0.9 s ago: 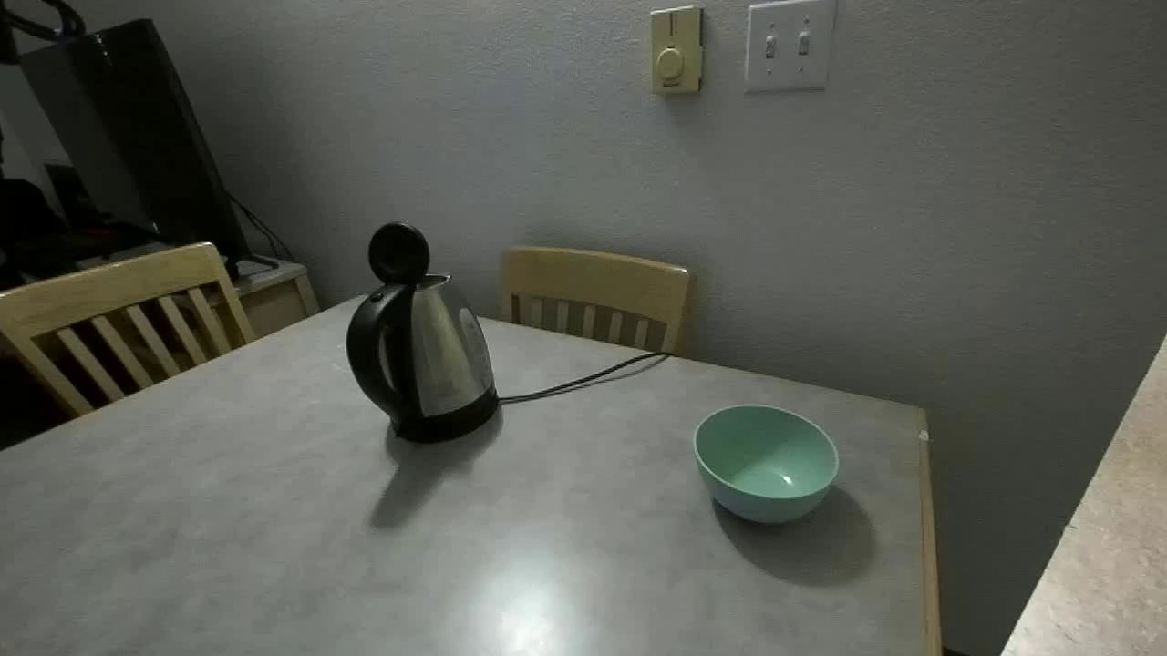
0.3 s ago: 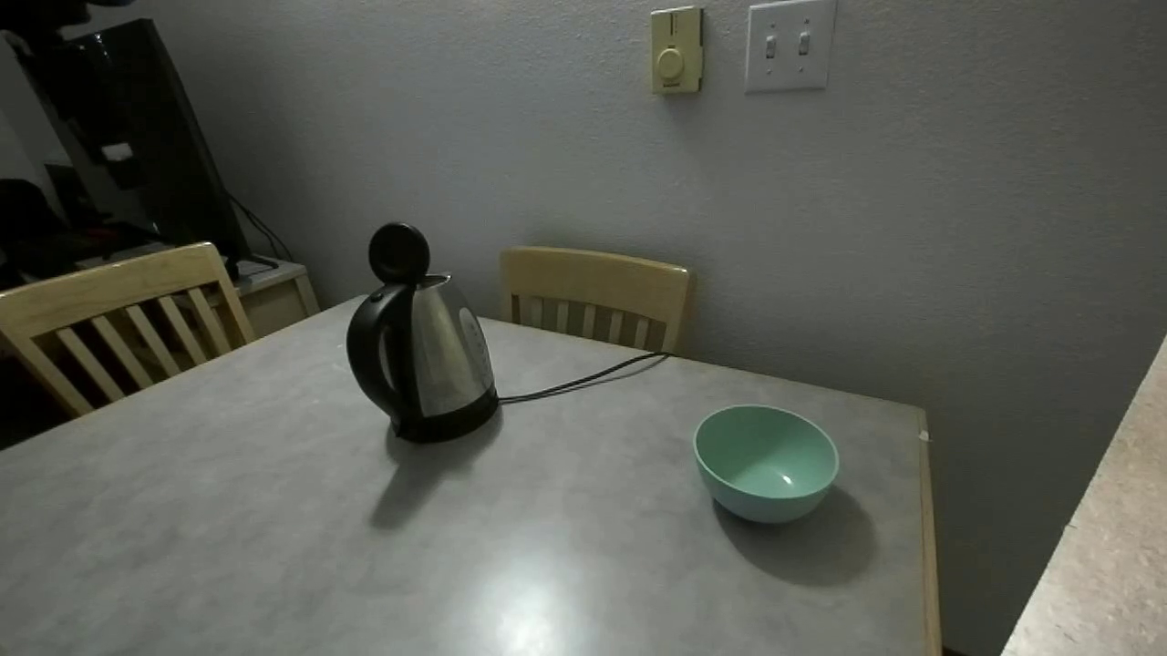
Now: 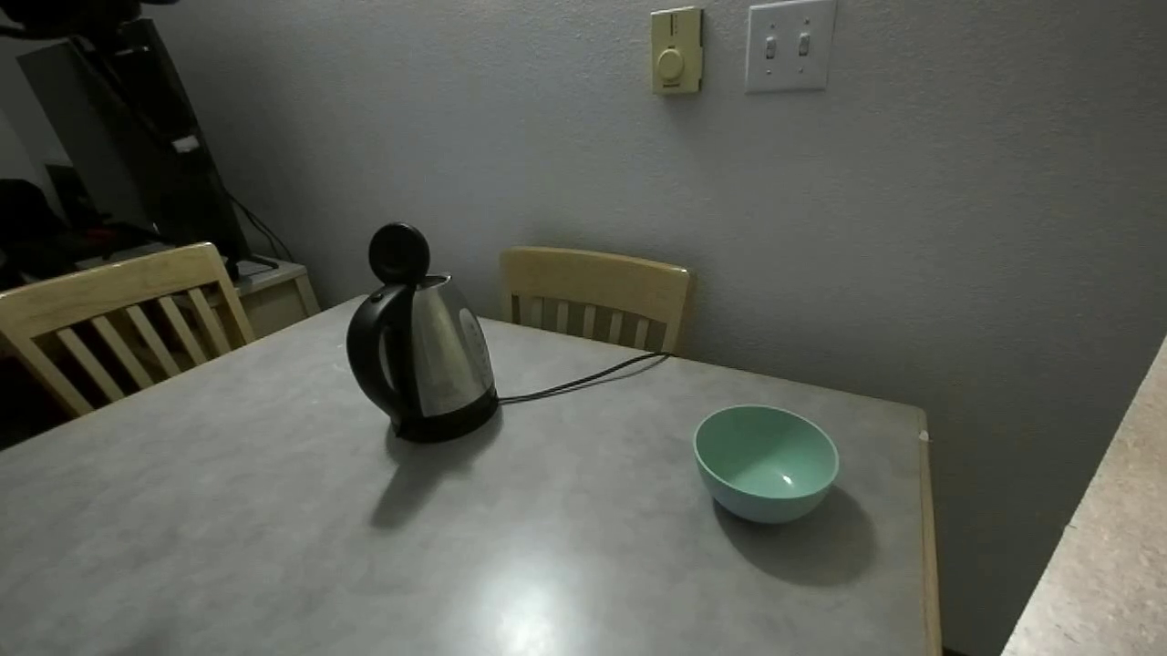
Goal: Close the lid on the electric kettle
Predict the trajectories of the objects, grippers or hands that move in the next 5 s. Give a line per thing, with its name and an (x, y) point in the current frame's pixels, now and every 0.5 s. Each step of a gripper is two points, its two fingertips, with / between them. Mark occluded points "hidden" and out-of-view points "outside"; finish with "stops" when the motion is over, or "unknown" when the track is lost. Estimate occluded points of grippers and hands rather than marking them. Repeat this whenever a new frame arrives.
steel and black electric kettle: (423, 352) (423, 352) (423, 352) (423, 352) (423, 352) (423, 352) (423, 353) (423, 355) (423, 357) (428, 359) (448, 361)
round black kettle lid: (399, 253) (399, 253) (399, 253) (399, 253) (399, 253) (402, 255) (407, 260) (414, 268) (420, 276) (430, 279) (449, 280)
gripper: (204, 169)/(168, 143) (310, 182)/(286, 140) (369, 229)/(364, 180) (365, 230)/(369, 180) (353, 267)/(357, 243) (364, 250)/(364, 250) (377, 236)/(377, 236) (398, 234)/(398, 234) (407, 270)/(407, 270) (417, 270)/(416, 270) (442, 272)/(442, 271)

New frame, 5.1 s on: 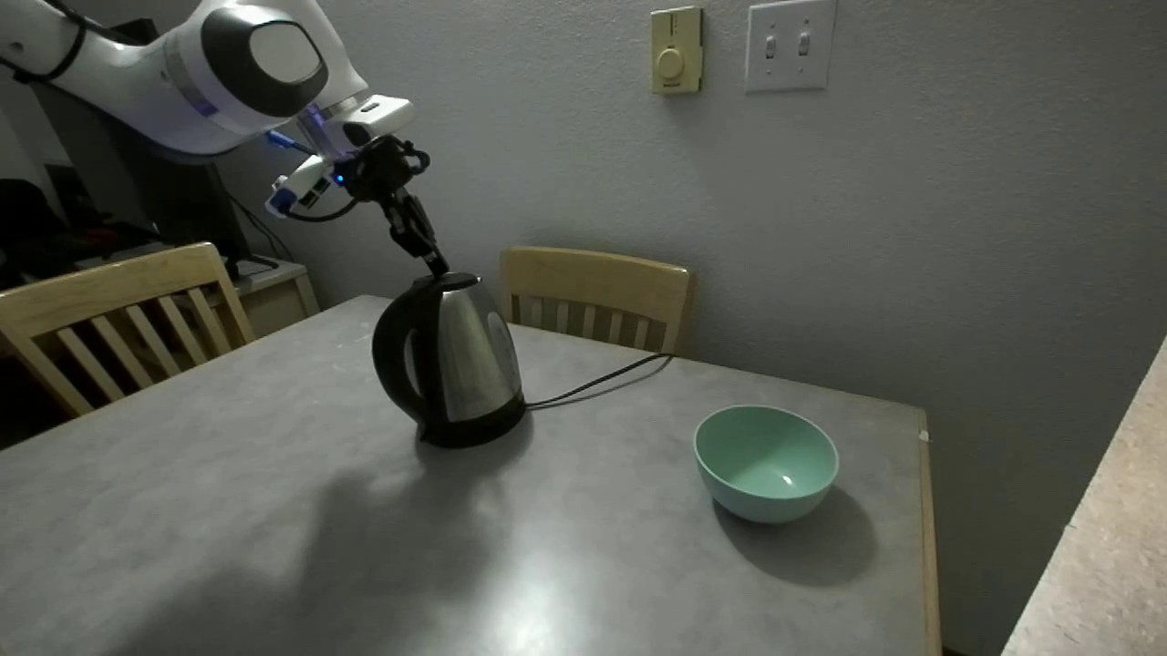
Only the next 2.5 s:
gripper: (441, 272)/(441, 271) (422, 271)/(422, 271) (394, 259)/(394, 259) (326, 275)/(326, 275) (309, 281)/(309, 277) (288, 278)/(289, 267)

